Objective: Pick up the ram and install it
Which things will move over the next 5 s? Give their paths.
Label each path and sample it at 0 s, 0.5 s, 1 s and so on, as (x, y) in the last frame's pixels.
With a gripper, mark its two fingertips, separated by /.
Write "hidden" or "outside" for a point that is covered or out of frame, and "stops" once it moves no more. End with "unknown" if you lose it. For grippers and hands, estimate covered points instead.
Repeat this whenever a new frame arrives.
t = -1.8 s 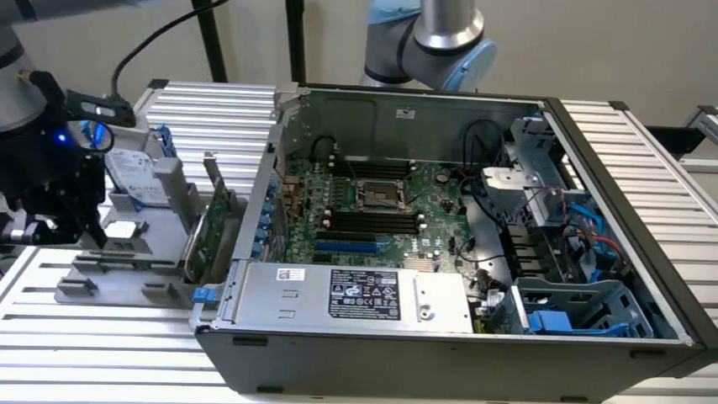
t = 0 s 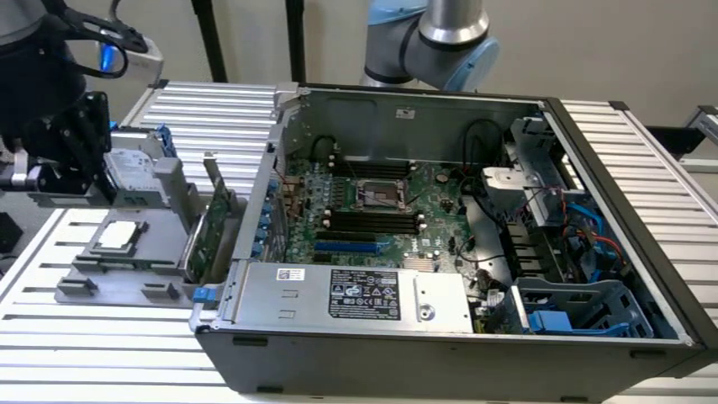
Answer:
green RAM stick: (98, 199) (112, 189) (127, 180) (149, 178) (172, 177) (195, 176) (218, 176) (241, 177) (264, 178) (287, 178) (310, 179)
gripper: (105, 199)/(105, 199) (119, 187)/(119, 187) (138, 179)/(138, 179) (159, 175)/(159, 175) (181, 175)/(181, 175) (205, 176)/(205, 176) (227, 176)/(227, 176) (250, 177)/(250, 177) (273, 177)/(273, 177) (295, 178)/(295, 178) (318, 179)/(318, 179)

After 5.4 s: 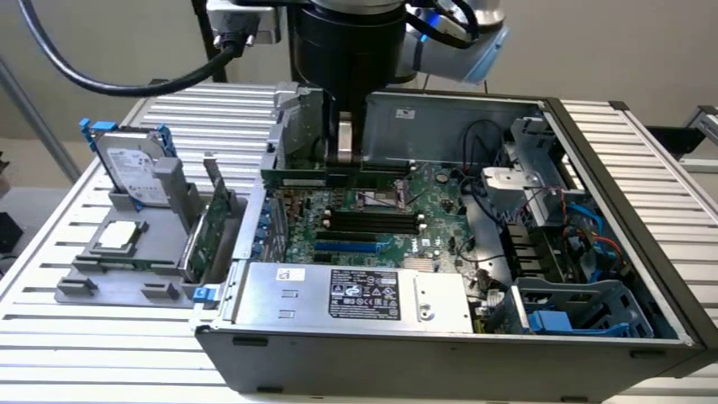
green RAM stick: (329, 180) (350, 182) (363, 180) (370, 174) (373, 173) (376, 172) stops
gripper: (336, 179)/(336, 179) (358, 183)/(358, 183) (371, 180)/(371, 180) (377, 174)/(377, 174) (381, 171)/(381, 171) (383, 171)/(383, 171) stops

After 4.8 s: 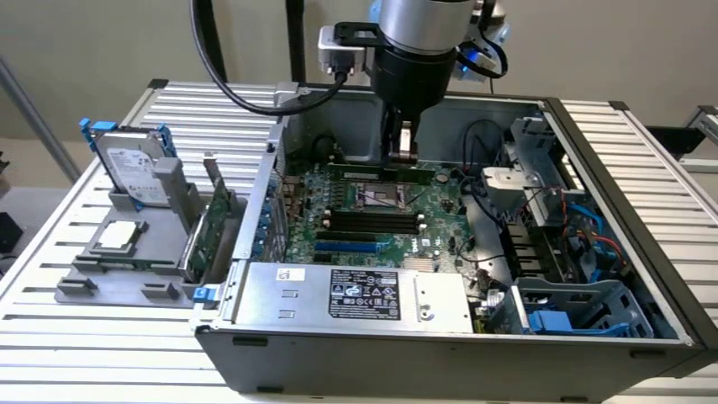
green RAM stick: (380, 174) (380, 174) (380, 174) (379, 174) (379, 175) (379, 177) (379, 182) (378, 187) (378, 192) (378, 197) (377, 202)
gripper: (386, 175)/(386, 175) (386, 175)/(386, 175) (386, 176)/(386, 176) (385, 175)/(385, 175) (385, 175)/(385, 175) (384, 178)/(384, 178) (384, 183)/(384, 183) (383, 188)/(383, 188) (383, 193)/(383, 193) (383, 198)/(383, 198) (382, 203)/(382, 203)

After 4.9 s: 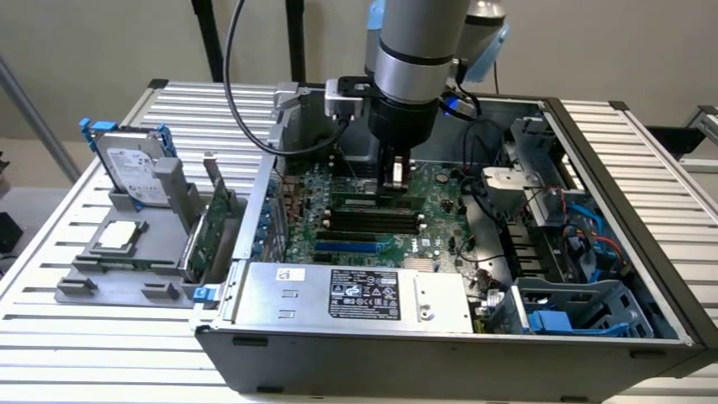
green RAM stick: (377, 201) (377, 205) (376, 209) (376, 213) stops
gripper: (382, 202)/(382, 202) (382, 206)/(382, 206) (381, 210)/(381, 210) (380, 214)/(380, 214) stops

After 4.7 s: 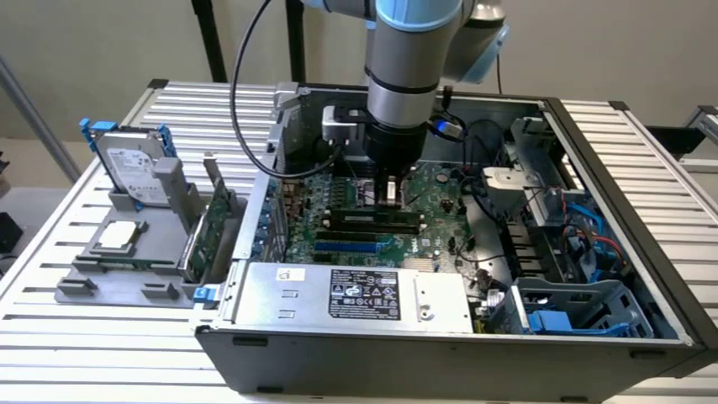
gripper: (379, 218)/(379, 218) (380, 219)/(380, 219) (380, 219)/(380, 219) (379, 220)/(379, 220) (379, 221)/(379, 221) (379, 196)/(382, 237) (379, 192)/(382, 234) (380, 187)/(383, 228) (380, 212)/(380, 212) stops

